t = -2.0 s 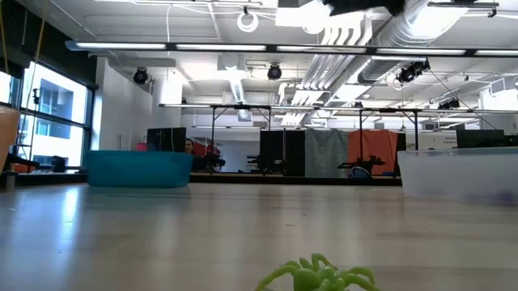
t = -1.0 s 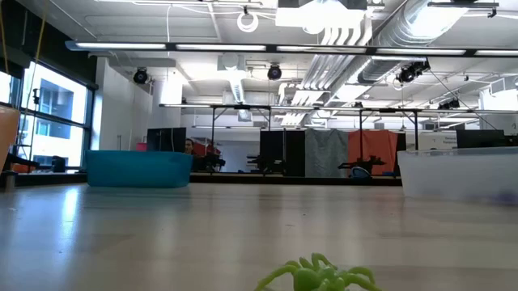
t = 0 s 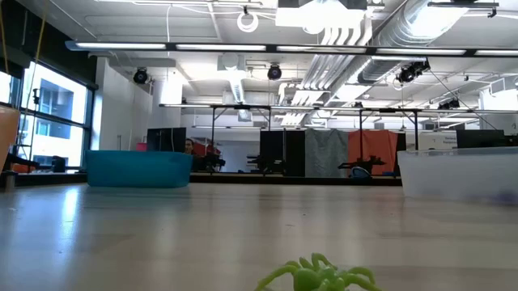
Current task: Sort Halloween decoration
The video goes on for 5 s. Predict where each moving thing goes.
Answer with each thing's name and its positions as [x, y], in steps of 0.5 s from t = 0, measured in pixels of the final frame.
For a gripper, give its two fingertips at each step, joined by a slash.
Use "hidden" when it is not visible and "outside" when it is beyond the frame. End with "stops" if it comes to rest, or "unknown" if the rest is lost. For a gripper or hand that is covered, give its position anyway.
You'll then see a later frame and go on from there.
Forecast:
robot's left gripper: outside outside [261, 3]/outside [261, 3]/outside [252, 4]/outside [162, 49]/[163, 41] [95, 55]/[91, 44] [88, 79]/[87, 74] [169, 71]/[169, 58] [183, 140]/[170, 124] [270, 186]/[256, 183]
robot's right gripper: outside [397, 78]/[397, 78] [485, 151]/[485, 151] [483, 153]/[486, 151] [438, 91]/[444, 94] outside outside stops

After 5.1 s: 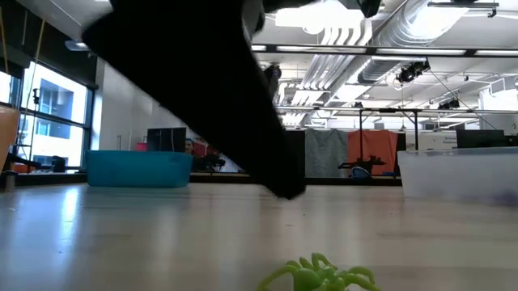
green toy spider: [318, 276] [318, 276] [356, 283] hidden [427, 272] [400, 253] [366, 234] [366, 234] [365, 234] [356, 231] [336, 224]
robot's left gripper: [291, 200]/[285, 201] [312, 229]/[306, 238] outside outside outside [363, 243]/[363, 243] [361, 104]/[361, 104] [377, 164]/[388, 159] [367, 221]/[383, 235] [338, 275]/outside [332, 285]/[333, 287]

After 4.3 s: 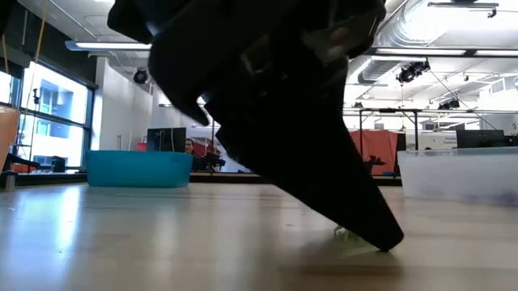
green toy spider: [363, 234] [344, 227] [325, 220] [277, 158] [170, 97] hidden hidden hidden hidden hidden hidden
robot's left gripper: [353, 262]/[370, 289] [335, 282]/outside [333, 283]/[333, 283] [294, 160]/[294, 160] [175, 83]/[175, 83] [159, 104]/[159, 104] [162, 124]/[162, 124] [158, 141]/[158, 141] [152, 165]/[152, 165] [149, 164]/[160, 165] [148, 112]/[157, 108]
robot's right gripper: outside outside outside outside outside/[316, 1] outside/[318, 6] stops

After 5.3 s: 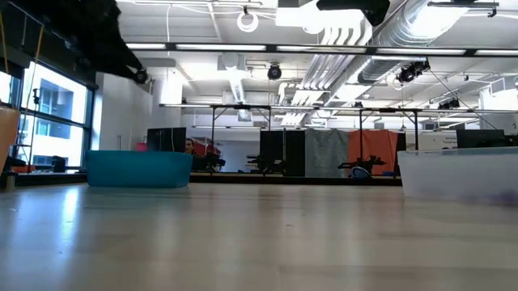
robot's left gripper: [137, 77]/[142, 69] [119, 51]/[119, 39] [112, 55]/[116, 38] [115, 57]/[121, 41] [122, 43]/[127, 28] [127, 20]/[127, 3] outside outside [135, 30]/[126, 16] [139, 69]/[130, 57] [139, 71]/[130, 58]
robot's right gripper: outside/[318, 7] outside/[318, 7] outside/[318, 7] outside/[318, 7] outside/[318, 7] outside/[318, 7] outside/[318, 7] outside/[318, 7] outside/[319, 7] outside/[328, 4] outside

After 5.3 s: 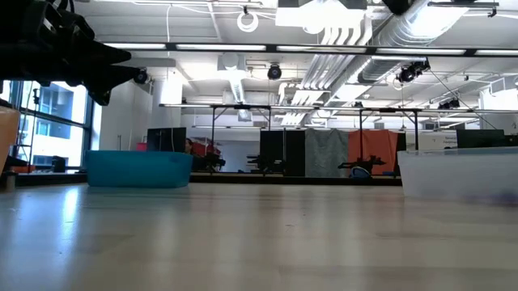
robot's right gripper: outside [447, 54]/[426, 68] [490, 130]/[466, 136] [489, 88]/[464, 101] [489, 78]/[464, 93] stops

